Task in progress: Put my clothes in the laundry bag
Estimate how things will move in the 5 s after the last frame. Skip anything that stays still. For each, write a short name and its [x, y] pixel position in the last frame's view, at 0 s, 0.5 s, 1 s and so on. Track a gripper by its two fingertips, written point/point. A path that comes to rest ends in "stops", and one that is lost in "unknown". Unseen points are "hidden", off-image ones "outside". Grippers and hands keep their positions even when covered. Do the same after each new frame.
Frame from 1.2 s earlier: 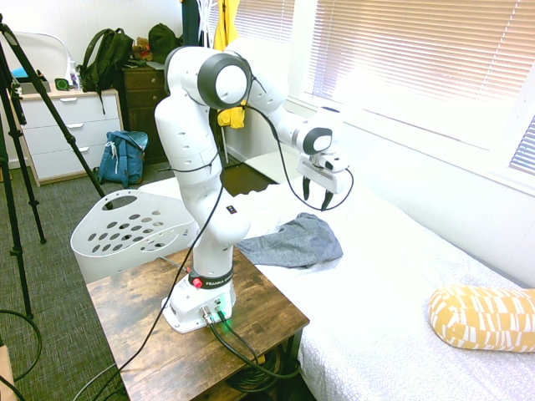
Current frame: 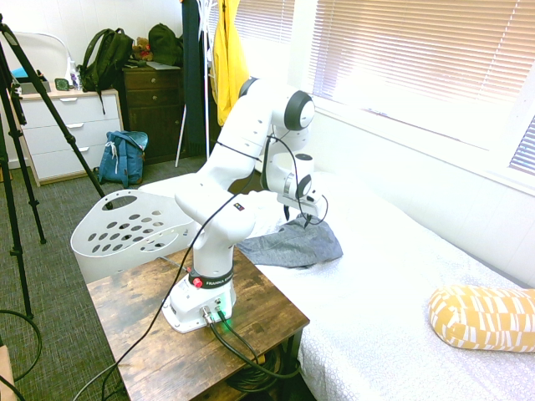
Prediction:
grey garment: [294, 244] [294, 245] [294, 246] [294, 246] [293, 245] [292, 244] [289, 232] [272, 205] [218, 180] [135, 183] [134, 219]
gripper: [306, 226]/[290, 220] [304, 249]/[287, 246] [303, 256]/[287, 254] [300, 257]/[287, 253] [296, 256]/[289, 254] [293, 250]/[292, 250] [300, 210]/[299, 210] [292, 167]/[290, 166] [230, 115]/[229, 115] [143, 121]/[141, 121] [141, 150]/[140, 150]

